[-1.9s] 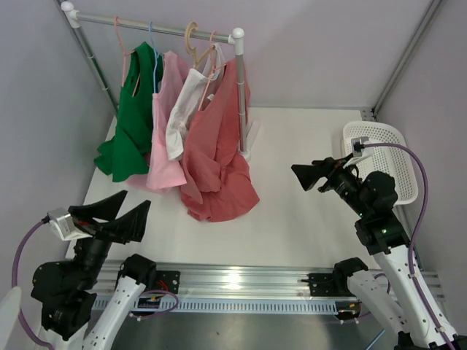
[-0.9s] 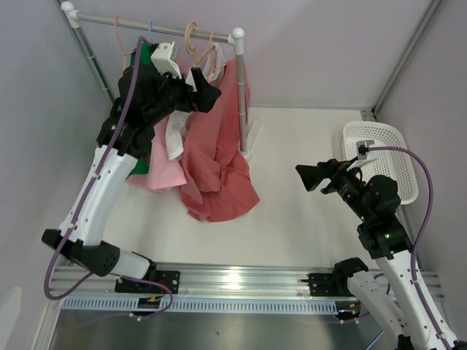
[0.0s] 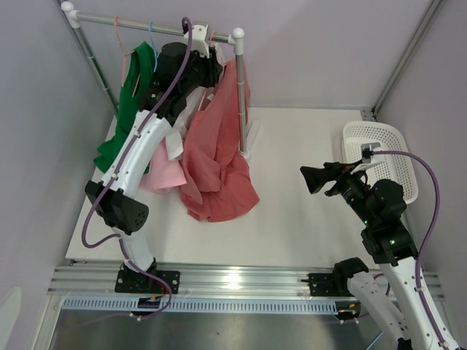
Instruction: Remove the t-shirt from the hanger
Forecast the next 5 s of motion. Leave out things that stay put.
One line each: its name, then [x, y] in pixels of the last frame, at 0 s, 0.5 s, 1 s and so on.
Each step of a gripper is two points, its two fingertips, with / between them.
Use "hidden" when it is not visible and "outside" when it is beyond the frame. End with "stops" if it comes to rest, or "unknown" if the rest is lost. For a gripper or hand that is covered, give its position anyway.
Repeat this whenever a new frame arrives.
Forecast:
red t-shirt: [218, 155] [217, 151] [218, 157] [225, 185] [216, 179] [228, 212] [228, 204] [230, 204] [233, 205] [243, 208] [305, 163]
pink wire hanger: [215, 79] [213, 74] [217, 102] [227, 138] [223, 128] [223, 139] [211, 152] [162, 202] [128, 217] [120, 218] [134, 199]
robot's left gripper: [214, 67]/[222, 68] [213, 61]/[213, 61] [209, 70]/[209, 70] [220, 101]/[220, 101] [212, 91]/[212, 91] [212, 92]/[212, 92] [210, 88]/[210, 88] [185, 173]/[185, 173] [134, 173]/[134, 173] [130, 172]/[130, 172] [134, 167]/[134, 167]
robot's right gripper: [302, 166]/[324, 163] [301, 166]/[324, 163] [292, 169]/[312, 163] [248, 211]/[256, 188] [221, 235]/[223, 212] [226, 250]/[226, 250] [230, 245]/[230, 245] [236, 190]/[236, 190] [210, 225]/[229, 211] [233, 229]/[234, 229] [370, 134]/[372, 135]

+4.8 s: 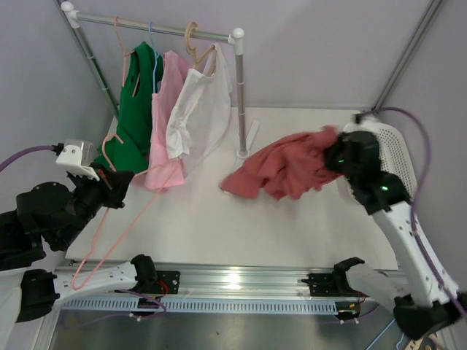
red t-shirt: [287, 165] [341, 160] [373, 162] [377, 168] stops
pink wire hanger: [122, 214] [158, 168] [185, 128] [201, 101] [211, 86] [221, 85] [235, 89] stops
robot's left gripper: [132, 171]/[132, 171] [137, 143]/[137, 143] [202, 92]/[202, 92] [212, 69]/[212, 69] [215, 51]/[215, 51] [228, 60]/[228, 60] [227, 68]/[243, 73] [197, 59]/[218, 64] [203, 55]/[214, 57] [199, 59]/[215, 62] [192, 69]/[210, 72]
robot's right gripper: [324, 153]/[325, 154] [376, 126]/[377, 127] [398, 136]/[400, 138] [388, 119]/[405, 142] [366, 102]/[388, 120] [359, 107]/[381, 122] [350, 109]/[372, 124] [335, 111]/[358, 123] [333, 110]/[357, 121] stops

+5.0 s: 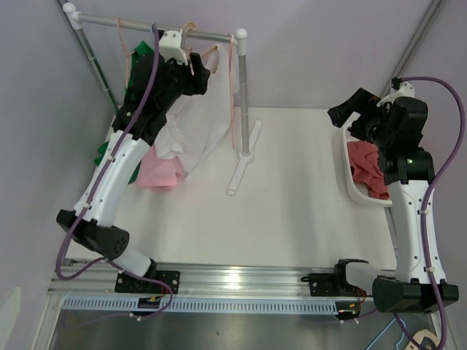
white t-shirt: [198, 114] [198, 114] [197, 114] [196, 114] [194, 114] [193, 113] [192, 112] [182, 114] [187, 140] [198, 165] [199, 179]
beige plastic hanger: [192, 73] [192, 73] [191, 73] [188, 72] [188, 72] [186, 70] [184, 68] [171, 70] hidden hidden hidden
robot's left gripper: [190, 69]/[208, 72] [191, 54]/[209, 57] [194, 57]/[210, 59] [180, 70]/[197, 70] [176, 68]/[196, 68] [183, 55]/[198, 57] [190, 50]/[190, 50] [174, 35]/[174, 35] [160, 74]/[160, 74] [179, 103]/[179, 103] [180, 101]/[180, 101]
robot's right gripper: [331, 110]/[354, 122] [330, 112]/[353, 123] [331, 107]/[355, 118] [330, 107]/[353, 118] [329, 109]/[351, 120] [329, 108]/[352, 118] [328, 108]/[350, 118] [311, 115]/[333, 120] [228, 193]/[239, 171] [197, 218]/[204, 191] [202, 211]/[202, 211]

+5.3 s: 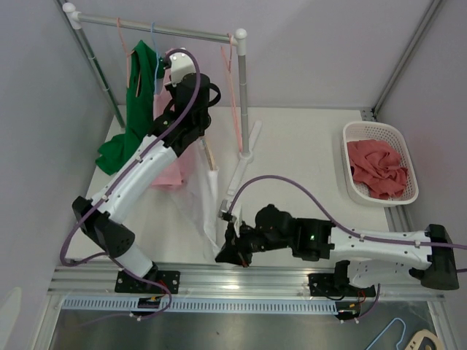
white t-shirt: [200, 191] [212, 188] [213, 193] [215, 198] [224, 212] [293, 164] [377, 133] [381, 164] [382, 172] stops
beige plastic hanger: [202, 135] [186, 197] [143, 227] [123, 214] [130, 178] [176, 137] [188, 103] [198, 86] [208, 84] [217, 87] [219, 81]
robot's left gripper: [183, 88]/[183, 88] [181, 152]/[181, 152] [145, 188]/[145, 188] [120, 168]/[120, 168] [131, 127]/[131, 127] [186, 92]/[186, 92] [194, 62]/[194, 62] [208, 46]/[208, 46] [221, 51]/[221, 51] [216, 64]/[236, 69] [160, 55]/[190, 61]
robot's right gripper: [215, 257]/[215, 257] [223, 206]/[223, 206] [199, 208]/[219, 195] [192, 207]/[212, 195] [226, 228]/[227, 228] [323, 125]/[324, 125] [398, 115]/[398, 115] [388, 110]/[410, 130] [358, 95]/[383, 109] [345, 98]/[370, 110] [326, 98]/[351, 108]

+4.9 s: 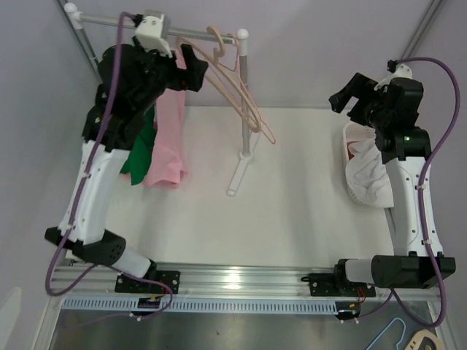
pink t-shirt: [166, 124] [166, 124] [160, 122] [163, 121] [168, 120] [165, 119] [162, 114] [153, 126] [166, 154] [165, 160] [163, 165]
green t-shirt: [134, 119] [134, 119] [134, 119] [134, 119] [134, 119] [134, 119] [134, 119] [137, 115] [142, 110] [140, 108] [138, 110]
pink wire hanger: [242, 90] [229, 91] [231, 88] [229, 86] [228, 87] [227, 90] [232, 91] stops
blue wire hanger: hidden hidden hidden [157, 77] hidden [153, 74] [151, 69] [136, 60] hidden hidden [159, 124]
robot's left gripper: [177, 57]/[206, 63] [152, 62]/[177, 62] [159, 61]/[182, 61] [161, 64]/[185, 64] [149, 58]/[174, 57] [149, 52]/[154, 52] [152, 46]/[152, 46] [135, 47]/[135, 47] [140, 88]/[140, 88] [144, 93]/[144, 93] [154, 88]/[154, 88]
robot's right gripper: [331, 98]/[356, 109] [322, 99]/[346, 109] [320, 100]/[344, 110] [316, 100]/[340, 109] [313, 101]/[337, 109] [313, 96]/[337, 104] [311, 96]/[335, 103] [270, 118]/[292, 113] [208, 196]/[216, 171] [165, 209]/[177, 185] [170, 221]/[170, 221]

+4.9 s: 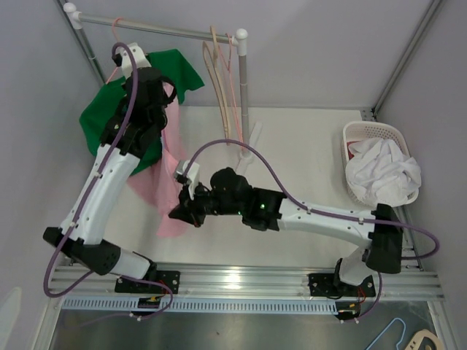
pink t-shirt: [162, 166] [168, 159] [164, 160] [167, 169] [173, 171] [176, 189] [180, 193] [231, 213] [366, 150] [379, 144] [386, 156]
green t-shirt: [137, 109] [140, 112] [141, 114] [141, 114] [144, 114] [146, 115] [144, 116] stops
beige plastic hanger: [217, 85] [217, 86] [217, 86] [217, 86] [216, 86] [213, 86] [218, 88] [215, 86] [209, 86] [218, 83] [230, 86]
blue wire hanger: [159, 124] [158, 121] [152, 125] [152, 141] [129, 159] [129, 173] [151, 113] [169, 84] [187, 83] [201, 83] [202, 85]
robot's left gripper: [153, 89]/[153, 89] [162, 81]/[162, 81] [151, 79]/[151, 79] [157, 85]/[157, 85] [130, 115]/[130, 115] [125, 126]/[125, 126] [151, 62]/[151, 62] [176, 38]/[176, 38] [198, 47]/[198, 47] [212, 53]/[212, 53] [197, 60]/[224, 65]
robot's right gripper: [169, 215]/[169, 215] [187, 238]/[187, 238] [137, 250]/[137, 250] [149, 248]/[149, 248] [201, 185]/[201, 185] [180, 199]/[197, 185] [180, 208]/[192, 199] [249, 181]/[250, 181] [413, 99]/[413, 99] [416, 116]/[419, 118] [422, 100]/[444, 124]

